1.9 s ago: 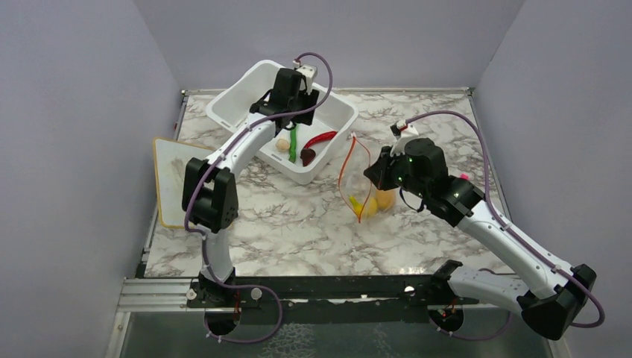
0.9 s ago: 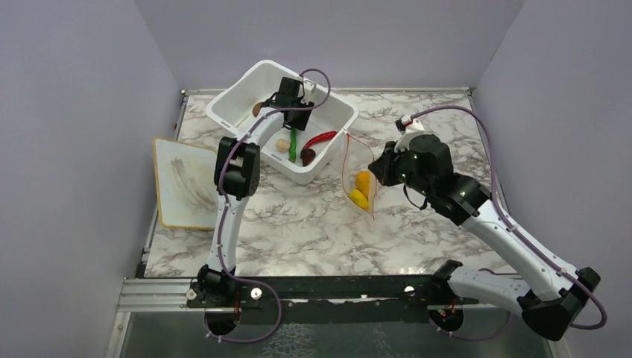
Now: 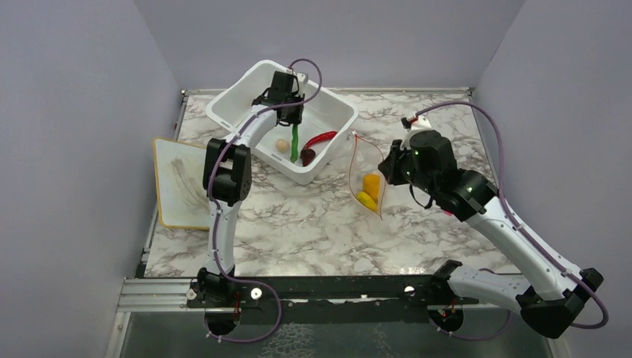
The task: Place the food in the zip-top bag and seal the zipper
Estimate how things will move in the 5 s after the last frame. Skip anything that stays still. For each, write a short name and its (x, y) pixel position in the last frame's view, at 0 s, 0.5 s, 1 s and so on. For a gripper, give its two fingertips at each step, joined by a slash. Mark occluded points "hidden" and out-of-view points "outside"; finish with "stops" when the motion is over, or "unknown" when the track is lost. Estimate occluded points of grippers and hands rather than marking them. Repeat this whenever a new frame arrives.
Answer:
long green chili pepper: (295, 138) (300, 120) (303, 160) (317, 209) (323, 212) (330, 204) (345, 203) (352, 204) stops
clear zip-top bag with orange zipper: (368, 177) (376, 185) (365, 185) (359, 185) (355, 186) stops
yellow banana: (366, 201) (375, 209) (366, 209) (360, 209) (350, 207) (349, 208) (350, 210) stops
orange round fruit: (372, 185) (394, 201) (390, 199) (384, 199) (371, 196) (371, 198) stops
robot's left gripper: (296, 118)/(299, 119) (302, 96)/(305, 96) (308, 124)/(311, 125) (333, 179)/(336, 180) (338, 184)/(341, 185) (341, 175)/(344, 175) (338, 169)/(349, 169) (325, 172)/(338, 175) (320, 198)/(331, 203) (317, 201)/(324, 212) (327, 204)/(330, 216)
robot's right gripper: (380, 165)/(382, 165) (382, 173)/(383, 173) (357, 175)/(358, 175) (353, 173)/(354, 173) (350, 171)/(351, 171) stops

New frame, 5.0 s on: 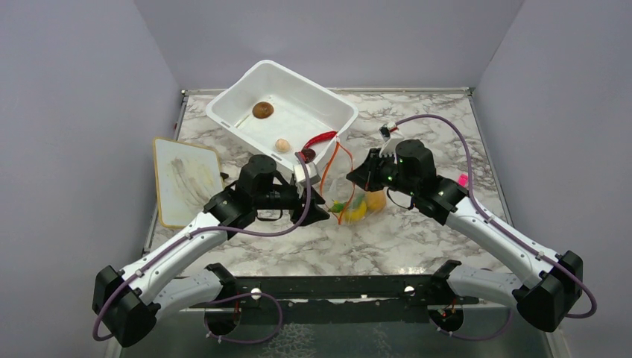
long green chili pepper: (352, 204) (352, 204) (352, 204) (354, 205) (353, 206) (351, 206) (351, 209) (355, 214) (350, 217) (343, 210) (344, 203)
clear zip-top bag with orange zipper: (352, 188) (352, 188) (352, 188) (351, 194) (350, 198) (349, 202) (349, 205) (351, 205) (346, 205) (342, 201) (341, 195)
yellow banana: (354, 211) (354, 211) (354, 211) (349, 219) (347, 225) (347, 228) (348, 230) (348, 230) (340, 228) (335, 223) (335, 217)
orange round fruit: (375, 201) (375, 201) (375, 201) (373, 209) (373, 217) (374, 223) (376, 226) (377, 222) (367, 220) (359, 214) (359, 208)
robot's left gripper: (327, 203)/(330, 216) (331, 202)/(334, 212) (333, 203)/(334, 209) (331, 208)/(331, 208) (343, 187)/(343, 187) (337, 179)/(337, 179) (328, 179)/(328, 179) (335, 193)/(335, 193) (325, 175)/(338, 187) (306, 170)/(320, 181) (320, 189)/(320, 189)
robot's right gripper: (348, 175)/(349, 175) (348, 175)/(349, 175) (348, 175)/(349, 175) (345, 178)/(346, 178) (343, 181)/(344, 181) (338, 190)/(339, 189) (341, 187)/(342, 186) (340, 191)/(341, 190) (341, 190)/(342, 189) (343, 186)/(344, 185) (344, 183)/(344, 182)

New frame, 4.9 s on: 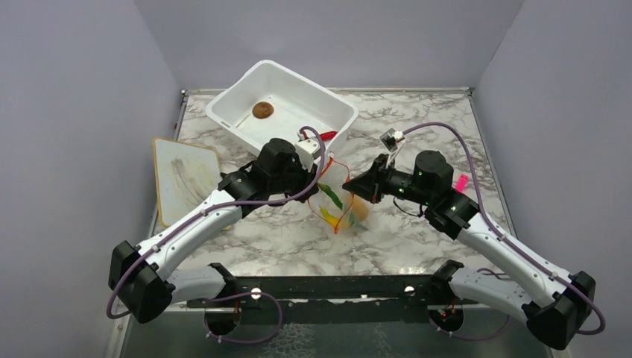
long green chili pepper: (342, 206) (352, 192) (359, 182) (361, 180) (362, 179) (363, 175) stops
clear zip-top bag with orange zipper: (340, 197) (345, 188) (350, 181) (351, 180) (353, 179) (354, 177) (355, 175) stops
yellow banana: (333, 218) (346, 212) (355, 209) (353, 205) (353, 202) (354, 200) (355, 199) (362, 194) (362, 193) (361, 194) (359, 198)
orange round fruit: (357, 210) (367, 203) (374, 199) (373, 197) (372, 196) stops
robot's left gripper: (317, 188)/(319, 189) (329, 173)/(329, 173) (330, 176)/(330, 176) (329, 158)/(341, 164) (319, 138)/(336, 146) (314, 125)/(332, 134) (280, 109)/(298, 115) (262, 94)/(284, 103) (256, 102)/(276, 109) (254, 108)/(270, 112) (259, 109)/(273, 112)
robot's right gripper: (343, 185)/(344, 184) (346, 177)/(346, 176) (353, 167)/(354, 166) (361, 171)/(362, 171) (366, 170)/(367, 170) (370, 169)/(371, 169) (371, 164)/(372, 164) (376, 160)/(377, 160) stops

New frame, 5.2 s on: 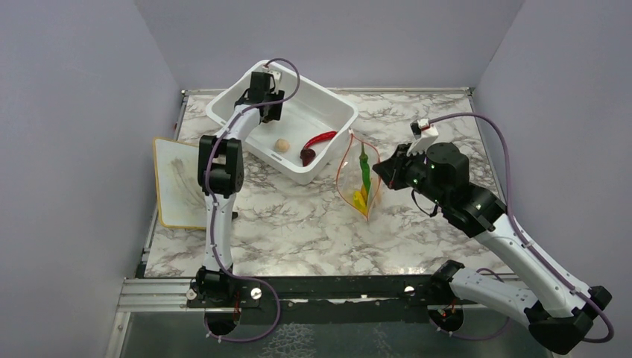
long green chili pepper: (365, 175) (365, 179) (363, 181) (361, 186) (361, 189) (360, 189) (358, 188) (358, 185) (359, 184) (359, 180) (359, 178)
brown round food piece: hidden (282, 102) (308, 105) (332, 137) (342, 156) (343, 164) (344, 171) (348, 190) (351, 202) stops
yellow banana: (359, 201) (358, 207) (355, 208) (352, 210) (351, 211) (351, 211) (350, 211) (349, 211) (350, 211) (353, 209) (354, 209)
robot's left gripper: (262, 111)/(276, 114) (271, 104)/(285, 105) (299, 106)/(311, 108) (327, 145)/(336, 150) (335, 155)/(342, 160) (335, 166)/(341, 170) (335, 171)/(343, 175) (333, 166)/(344, 172) (329, 154)/(342, 161) (298, 129)/(317, 135) (274, 125)/(294, 127)
robot's right gripper: (375, 165)/(376, 165) (370, 174)/(371, 174) (367, 174)/(368, 174) (359, 174)/(360, 174) (357, 172)/(358, 172) (358, 172)/(359, 172) (358, 171)/(359, 171) (357, 170)/(358, 170) (360, 171)/(361, 171) (366, 169)/(367, 169) (369, 172)/(369, 171)

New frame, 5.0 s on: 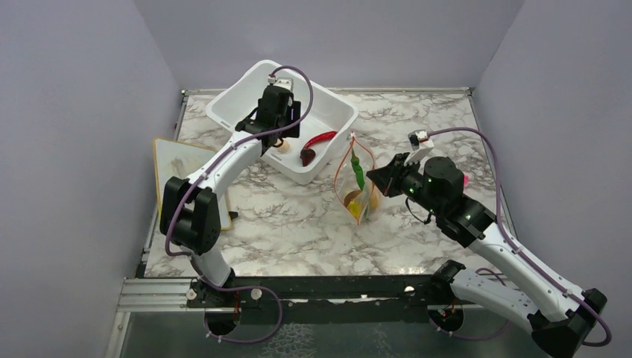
long green chili pepper: (359, 178) (379, 174) (394, 170) (387, 169) (381, 167) (381, 168) (381, 168) (380, 168) (382, 168) (378, 170) (370, 176)
brown round food piece: (353, 200) (368, 194) (381, 189) (379, 189) (376, 189) (376, 189) (378, 188) (376, 189) (377, 189) (376, 191) (369, 196)
clear zip-top bag with orange zipper: (357, 182) (372, 175) (385, 169) (382, 170) (378, 170) (378, 170) (379, 170) (378, 170) (379, 170) (376, 172) (368, 178)
yellow banana: (354, 209) (368, 202) (380, 196) (380, 196) (378, 196) (379, 196) (381, 196) (380, 196) (379, 196) (379, 198) (371, 202)
orange round fruit: (368, 200) (386, 197) (402, 194) (396, 190) (390, 186) (391, 183) (393, 181) (392, 182) (393, 185) (391, 186) (385, 193)
robot's left gripper: (274, 125)/(293, 127) (266, 109)/(286, 112) (261, 118)/(281, 119) (264, 145)/(284, 144) (265, 144)/(288, 142) (273, 157)/(289, 157) (285, 144)/(289, 144) (279, 138)/(296, 139) (283, 140)/(296, 140) (283, 136)/(293, 136) (295, 123)/(306, 125)
robot's right gripper: (369, 172)/(370, 171) (381, 170)/(382, 170) (399, 158)/(400, 158) (396, 159)/(397, 159) (395, 158)/(397, 158) (396, 157)/(397, 157) (396, 157)/(397, 157) (395, 157)/(397, 157) (396, 157)/(397, 157) (394, 158)/(395, 158) (376, 165)/(377, 165)

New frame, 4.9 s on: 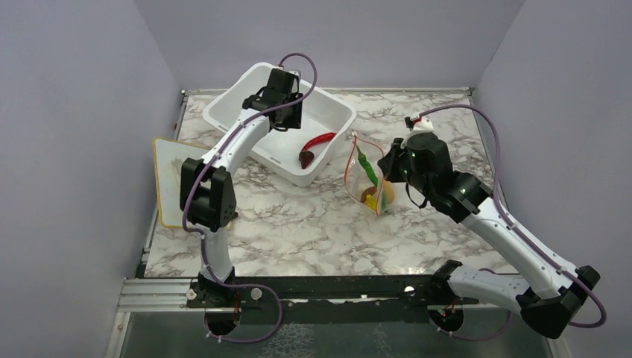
long green chili pepper: (370, 175) (367, 179) (363, 182) (361, 182) (361, 173) (362, 168) (367, 168) (373, 168) (379, 171) (380, 170) (389, 175)
brown round food piece: (369, 196) (365, 195) (361, 194) (354, 191) (355, 185) (357, 181) (361, 180) (365, 179) (372, 182) (372, 184) (381, 187)
beige garlic bulb: hidden hidden (338, 144) (347, 168) (349, 180) (351, 188) (356, 188) (360, 188) (364, 192) (365, 194) (373, 197)
clear zip-top bag with orange zipper: (369, 177) (365, 181) (360, 185) (354, 181) (356, 174) (359, 170) (363, 170) (368, 169) (373, 172) (373, 173) (382, 176)
white plastic bin: (279, 123) (279, 123) (279, 123) (279, 123) (279, 123) (281, 122) (284, 122) (288, 121) (312, 130) (317, 131) (319, 124)
red chili pepper: (318, 140) (318, 140) (318, 140) (318, 140) (318, 140) (319, 141) (320, 142) (322, 142) (330, 165) (322, 169) (318, 163)
dark red fig-shaped food piece: (306, 158) (306, 158) (306, 158) hidden hidden hidden hidden (307, 158) (309, 171) (303, 175) (298, 164)
yellow banana: (371, 202) (368, 205) (364, 209) (357, 205) (357, 199) (358, 195) (362, 195) (366, 195) (370, 199) (370, 200) (379, 204)
orange round fruit: (385, 193) (382, 195) (380, 197) (371, 196) (372, 192) (374, 190) (378, 189) (382, 188) (390, 192) (388, 193) (397, 197)
robot's left gripper: (287, 123)/(298, 124) (320, 138)/(329, 141) (332, 144)/(340, 148) (343, 170)/(351, 175) (338, 169)/(351, 176) (302, 149)/(323, 151) (263, 156)/(283, 151) (265, 156)/(277, 153) (265, 150)/(271, 149) (261, 136)/(267, 138) (262, 118)/(268, 121)
robot's right gripper: (380, 161)/(381, 161) (367, 178)/(369, 178) (362, 170)/(363, 170) (360, 164)/(361, 164) (363, 161)/(364, 161) (376, 152)/(377, 152) (383, 156)/(384, 156) (385, 156)/(386, 156) (388, 157)/(389, 157) (390, 160)/(391, 160) (401, 163)/(402, 163)

